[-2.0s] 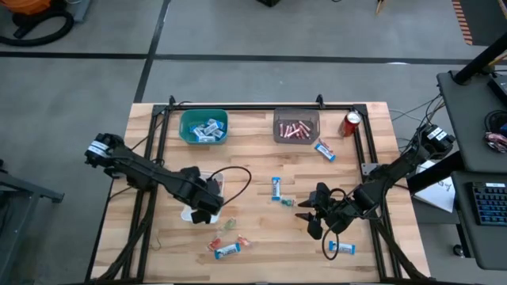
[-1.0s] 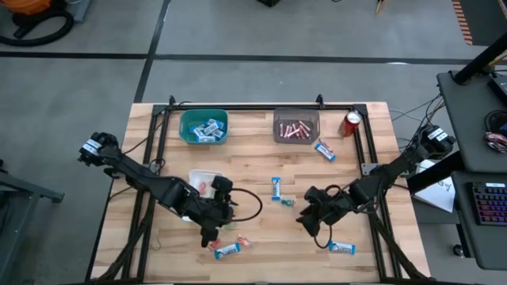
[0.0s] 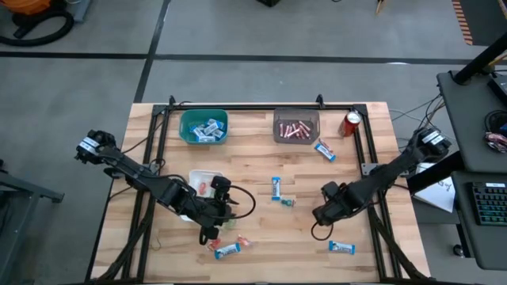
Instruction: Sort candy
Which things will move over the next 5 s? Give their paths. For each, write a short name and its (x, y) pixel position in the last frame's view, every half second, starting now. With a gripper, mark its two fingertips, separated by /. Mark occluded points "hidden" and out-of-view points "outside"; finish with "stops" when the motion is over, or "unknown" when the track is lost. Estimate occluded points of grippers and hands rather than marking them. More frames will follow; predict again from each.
robot's left gripper: (238, 204)/(236, 213) (239, 204)/(237, 213) (240, 204)/(238, 213) (240, 204)/(238, 213) (240, 204)/(238, 213) (240, 204)/(238, 213) (241, 204)/(239, 214) (242, 200)/(241, 209) (242, 199)/(241, 208) (249, 181)/(251, 190) (257, 181)/(262, 187)
robot's right gripper: (329, 213)/(336, 209) (326, 219)/(333, 214) (325, 219)/(332, 214) (325, 219)/(330, 215) (324, 213)/(325, 213) (306, 172)/(306, 172) (311, 122)/(312, 122) (310, 123)/(311, 123) (308, 124)/(313, 122) (302, 128)/(308, 125) (298, 170)/(301, 164)

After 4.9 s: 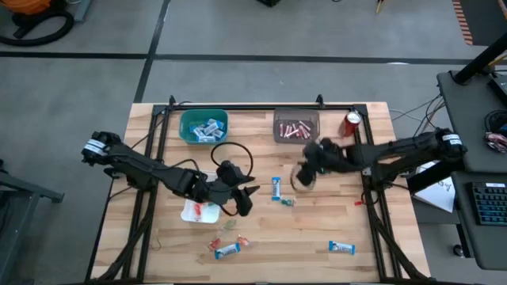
robot's left gripper: (255, 178)/(259, 185) (265, 187)/(270, 194) (254, 217)/(256, 225) (250, 233)/(253, 241) (237, 246)/(241, 255) (232, 243)/(236, 255) (230, 244)/(235, 256) (232, 249)/(235, 254) (237, 254)/(238, 258) (244, 213)/(244, 216) (235, 154)/(235, 155)
robot's right gripper: (298, 161)/(302, 155) (299, 194)/(301, 187) (302, 202)/(302, 195) (298, 204)/(298, 197) stops

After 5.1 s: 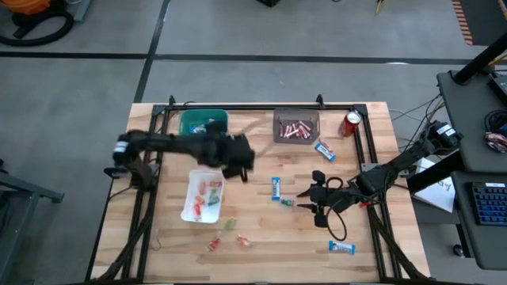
robot's left gripper: (229, 144)/(230, 145) (200, 129)/(201, 129) (191, 118)/(193, 119) (190, 114)/(195, 118) (208, 126)/(212, 131) (235, 171)/(238, 178) (242, 193)/(244, 201) (242, 188)/(244, 196) (243, 189)/(245, 196) (248, 193)/(250, 200) (265, 209)/(266, 217)
robot's right gripper: (298, 205)/(298, 197) (298, 205)/(298, 197) (298, 205)/(298, 197) (298, 205)/(298, 197) (298, 204)/(298, 196) (299, 199)/(300, 192) (295, 195)/(296, 188) (286, 202)/(288, 192) (288, 207)/(290, 197) (289, 204)/(289, 201) (286, 209)/(286, 208)

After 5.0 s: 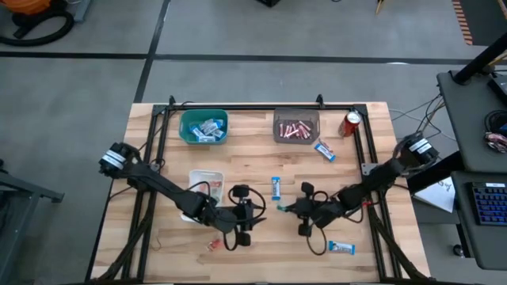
teal wrapped candy: (283, 208) (277, 211) (276, 210) (265, 206) hidden hidden hidden hidden hidden hidden hidden
robot's left gripper: (265, 209)/(266, 217) (271, 204)/(272, 212) (272, 205)/(272, 208) (268, 205)/(268, 205) (230, 197)/(230, 197) (196, 187)/(196, 187) (194, 187)/(194, 187) (193, 185)/(195, 190) (219, 185)/(220, 192) (241, 195)/(240, 200) (243, 194)/(243, 199)
robot's right gripper: (286, 209)/(286, 208) (280, 211)/(280, 211) (279, 212)/(279, 211) (279, 215)/(279, 208) (279, 218)/(279, 205) (279, 218)/(279, 205) (277, 211)/(279, 200) (281, 205)/(284, 195) (295, 188)/(301, 180) (315, 170)/(323, 164) (323, 158)/(331, 152)

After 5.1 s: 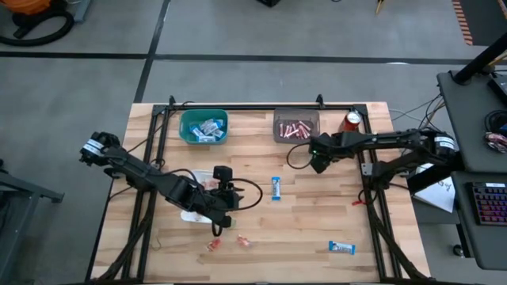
blue wrapped candy bar: hidden hidden hidden (317, 164) (302, 189) (293, 200) (292, 201) (292, 201) (292, 201) (290, 201) (287, 202)
robot's left gripper: (243, 190)/(243, 195) (243, 188)/(243, 193) (244, 188)/(244, 193) (247, 190)/(247, 195) (257, 203)/(256, 208) (262, 197)/(262, 204) (263, 197)/(263, 204) (264, 196)/(264, 204) (264, 196)/(264, 204) (265, 196)/(265, 204) (254, 189)/(254, 197)
robot's right gripper: (323, 158)/(332, 152) (323, 161)/(330, 154) (325, 159)/(328, 156) (325, 167)/(325, 166) (300, 187)/(300, 187) (291, 202)/(291, 202) (294, 199)/(294, 198) (296, 202)/(295, 193) (292, 206)/(291, 195) (291, 204)/(291, 198) (288, 206)/(288, 202)

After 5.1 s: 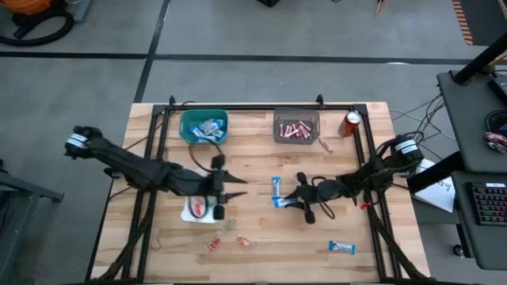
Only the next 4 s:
blue wrapped candy bar: (286, 202) (259, 178) (232, 149) (219, 132) (214, 129) stops
robot's left gripper: (249, 184)/(249, 192) (223, 159)/(224, 167) (215, 155)/(216, 163) (207, 152)/(209, 160) (207, 153)/(209, 161) (209, 157)/(210, 164) (222, 176)/(223, 183) (238, 196)/(238, 204) (234, 220)/(233, 229)
robot's right gripper: (284, 205)/(284, 200) (255, 181)/(255, 176) (231, 151)/(232, 146) (213, 133)/(214, 129) (213, 128)/(216, 122) (221, 135)/(223, 126) (257, 162)/(257, 154) (282, 194)/(283, 185) (297, 219)/(297, 209)

